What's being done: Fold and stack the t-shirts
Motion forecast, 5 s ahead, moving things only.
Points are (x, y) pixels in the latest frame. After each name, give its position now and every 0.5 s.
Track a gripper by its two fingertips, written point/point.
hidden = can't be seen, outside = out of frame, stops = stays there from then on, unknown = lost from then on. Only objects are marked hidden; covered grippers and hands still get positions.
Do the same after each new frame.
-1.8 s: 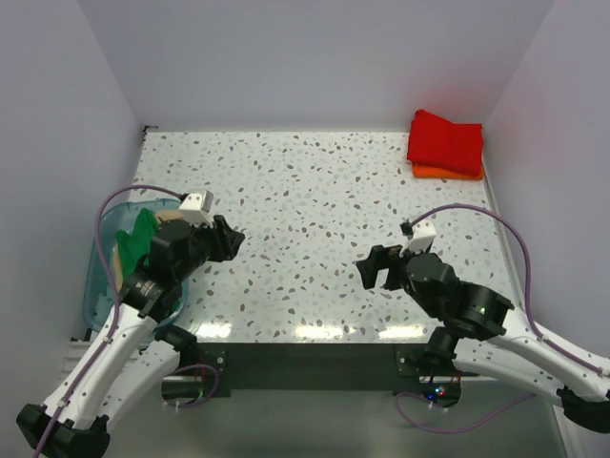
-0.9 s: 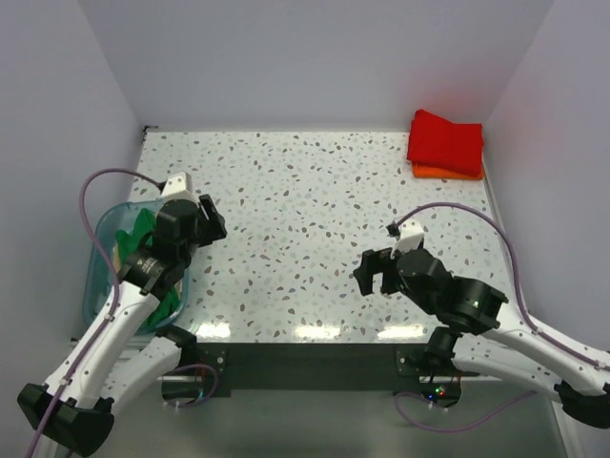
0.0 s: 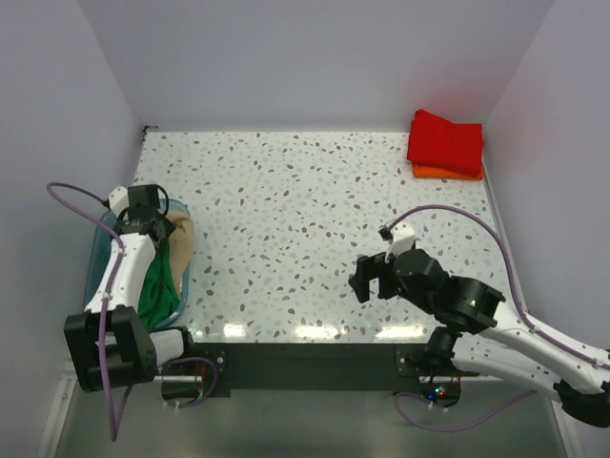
green t-shirt: (151, 273) (148, 256) (168, 222) (217, 170) (273, 222) (284, 231) (285, 230) (282, 232) (282, 235) (311, 241) (334, 239)
robot's left gripper: (149, 245)/(161, 232) (147, 240)/(147, 240) (94, 173)/(94, 173) (185, 131)/(185, 131) (264, 174)/(281, 171) (263, 238)/(274, 236) (281, 260)/(290, 259) (280, 253)/(280, 253) (283, 252)/(283, 252) (295, 235)/(304, 235) (263, 273)/(278, 270)
robot's right gripper: (349, 280)/(380, 268) (349, 281)/(380, 268) (347, 283)/(378, 270) (354, 277)/(386, 265) (359, 265)/(393, 257) (335, 265)/(367, 258) (318, 260)/(339, 259) (291, 266)/(308, 265) (311, 260)/(311, 260) (381, 216)/(381, 216) (417, 184)/(417, 184)

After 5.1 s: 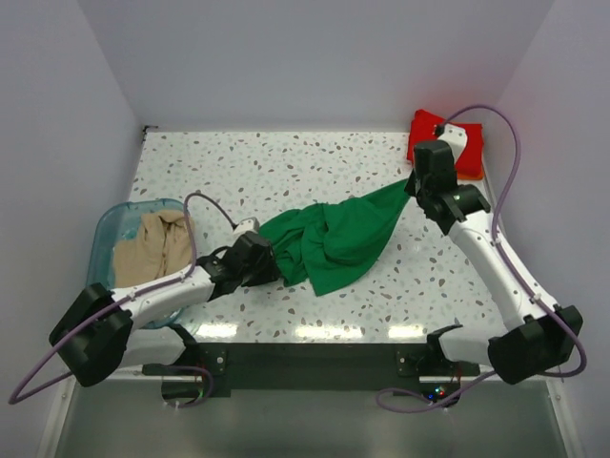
green t-shirt: (335, 238) (342, 224) (338, 228) (333, 230) (332, 228) (320, 236) (305, 240) (305, 239) (298, 237) (310, 240) (323, 215)
robot's left gripper: (262, 275)/(278, 271) (246, 244)/(246, 244) (241, 212)/(254, 206) (276, 247)/(291, 245) (282, 247)/(288, 247) (252, 251)/(252, 251) (248, 251)/(248, 251) (248, 253)/(248, 253) (247, 254)/(247, 254) (240, 259)/(240, 259) (223, 234)/(223, 234)
robot's right gripper: (419, 180)/(419, 180) (437, 157)/(437, 157) (403, 188)/(421, 195) (350, 268)/(368, 266) (355, 277)/(361, 276) (382, 261)/(382, 261) (328, 293)/(342, 288) (313, 303)/(328, 296) (354, 276)/(354, 276) (414, 234)/(414, 234) (426, 156)/(426, 156)

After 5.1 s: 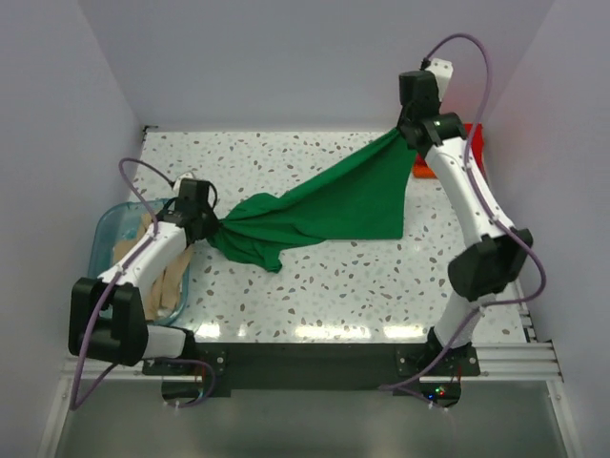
green t-shirt: (326, 205) (320, 203) (320, 203) (320, 203) (319, 204) (310, 210) stops
robot's left gripper: (214, 227)/(214, 227) (223, 236)/(239, 229) (243, 271)/(260, 265) (242, 257)/(255, 251) (240, 252)/(240, 252) (215, 247)/(215, 247) (217, 251)/(217, 251) (216, 248)/(216, 248) (212, 238)/(212, 238) (214, 232)/(214, 232) (215, 225)/(215, 225)
robot's right gripper: (417, 122)/(417, 122) (392, 148)/(416, 152) (389, 212)/(411, 218) (380, 220)/(401, 225) (379, 211)/(401, 216) (377, 205)/(398, 209) (374, 208)/(391, 212) (383, 204)/(383, 204) (400, 169)/(400, 169) (381, 169)/(383, 170) (377, 172)/(396, 176)

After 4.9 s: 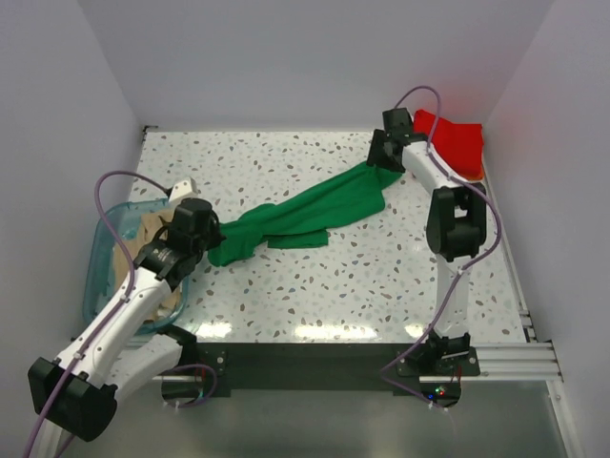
green t-shirt: (307, 213) (307, 213) (307, 213) (313, 216) (317, 220) (320, 225) (320, 225) (319, 219) (318, 219) (329, 237) (310, 174)
robot's left gripper: (216, 228)/(216, 228) (217, 222)/(217, 222) (217, 225)/(217, 225) (216, 228)/(216, 228) (229, 253)/(229, 253) (229, 259)/(230, 259) (229, 258)/(229, 258) (226, 241)/(226, 241) (200, 191)/(200, 191) (217, 139)/(217, 139) (221, 38)/(221, 38)
robot's right gripper: (373, 164)/(392, 168) (377, 199)/(394, 204) (377, 206)/(378, 206) (405, 193)/(406, 193) (398, 229)/(414, 233) (398, 254)/(414, 259) (397, 250)/(400, 251) (406, 221)/(406, 221) (449, 187)/(449, 187) (439, 144)/(439, 144) (404, 82)/(404, 82)

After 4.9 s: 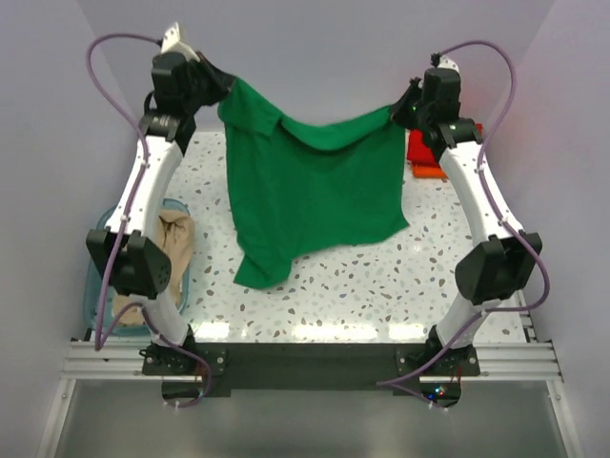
green t-shirt: (310, 184) (310, 143) (304, 177) (303, 207) (305, 209) (305, 209) (305, 209) (305, 209) (305, 209) (305, 207) (306, 202)
robot's left gripper: (233, 75)/(233, 75) (209, 72)/(209, 72) (233, 224)/(233, 224) (228, 251)/(228, 251) (223, 268)/(232, 260) (214, 292)/(224, 282) (223, 287)/(223, 287) (231, 276)/(231, 276) (232, 269)/(232, 269) (238, 261)/(238, 261) (236, 232)/(236, 232)
robot's right gripper: (394, 108)/(394, 108) (415, 94)/(415, 94) (393, 223)/(393, 223) (405, 249)/(405, 249) (404, 247)/(416, 253) (408, 244)/(420, 251) (407, 252)/(419, 258) (406, 258)/(416, 263) (410, 259)/(411, 259) (411, 244)/(411, 244) (407, 236)/(407, 236)

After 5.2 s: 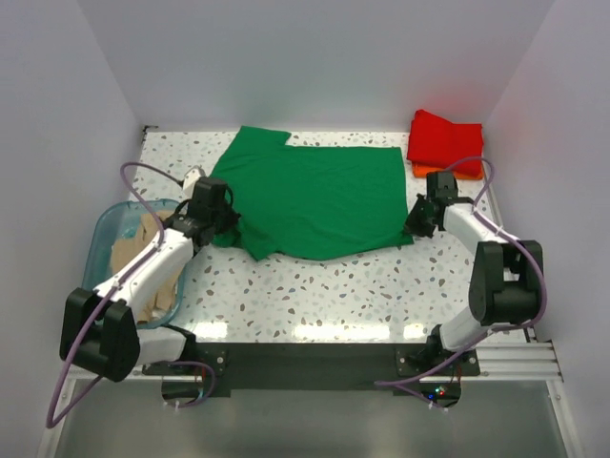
green t-shirt: (307, 198) (307, 192) (307, 187) stops
robot's left gripper: (235, 215)/(235, 215) (227, 194)/(227, 194) (231, 180)/(231, 180) (225, 181)/(225, 181) (225, 182)/(230, 178) (220, 192)/(229, 184) (241, 210)/(243, 208) (242, 201)/(248, 198) (245, 206)/(254, 200) (252, 206)/(259, 202) (260, 189)/(261, 188)
robot's right gripper: (405, 231)/(405, 231) (403, 214)/(403, 214) (407, 206)/(407, 206) (404, 200)/(404, 200) (398, 194)/(406, 201) (393, 196)/(399, 200) (379, 207)/(383, 209) (382, 180)/(386, 182) (373, 192)/(377, 194) (368, 194)/(373, 196) (369, 195)/(374, 197)

